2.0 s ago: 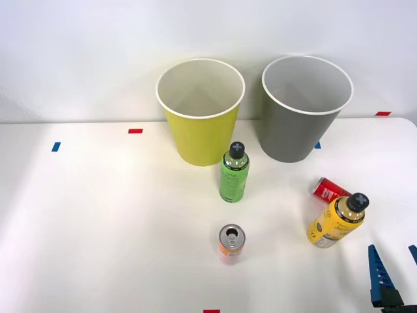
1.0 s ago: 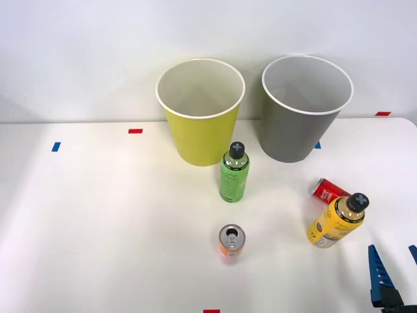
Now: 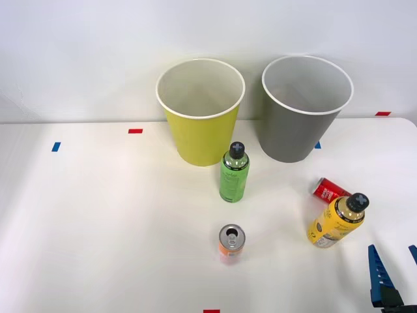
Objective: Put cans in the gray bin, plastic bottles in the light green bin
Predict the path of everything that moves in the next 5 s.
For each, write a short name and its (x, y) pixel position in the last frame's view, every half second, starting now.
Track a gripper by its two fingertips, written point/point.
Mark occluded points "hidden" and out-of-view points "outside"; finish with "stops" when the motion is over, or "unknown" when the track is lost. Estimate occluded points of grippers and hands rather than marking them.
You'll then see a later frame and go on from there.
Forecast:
yellow plastic bottle with black cap: (337, 221) (337, 221) (337, 221) (337, 221) (337, 220) (337, 217) (337, 217) (337, 216) (339, 215) (343, 218) (337, 200)
gripper with blue fingers: (371, 246)/(411, 246) (367, 248)/(406, 248) (358, 247)/(397, 242) (350, 242)/(392, 235) (336, 233)/(377, 227) (324, 220)/(364, 214) (320, 209)/(364, 207) (319, 205)/(364, 204) (321, 204)/(364, 205) (328, 207)/(361, 207) (322, 189)/(355, 189)

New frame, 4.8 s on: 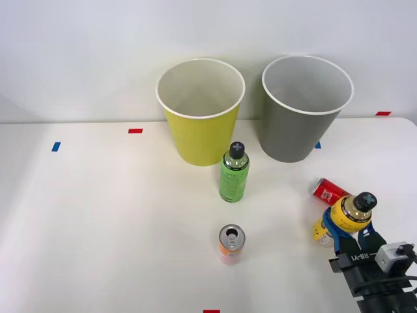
yellow plastic bottle with black cap: (344, 220) (327, 171) (309, 122) (277, 87) (235, 60) (193, 33) (186, 66) (201, 110) (212, 121) stops
gripper with blue fingers: (330, 208)/(362, 209) (311, 160)/(345, 160) (292, 112)/(329, 111) (259, 76)/(296, 73) (217, 47)/(252, 43) (175, 19)/(208, 13) (161, 17)/(201, 3) (165, 21)/(212, 2) (219, 17)/(271, 3) (309, 81)/(360, 71) (362, 136)/(398, 129)

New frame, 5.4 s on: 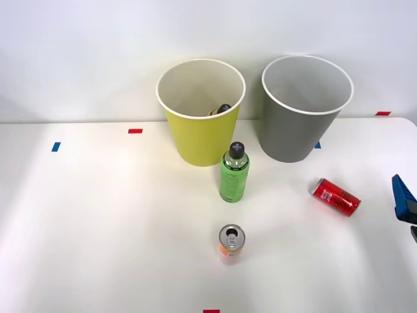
gripper with blue fingers: (395, 176)/(416, 173) (400, 190)/(416, 188) (394, 203)/(414, 202) (375, 216)/(408, 216) (355, 229)/(402, 229) (345, 246)/(398, 246) (341, 259)/(396, 259) (341, 264)/(397, 263) (343, 268)/(400, 267) (347, 273)/(404, 273) (347, 273)/(404, 273)

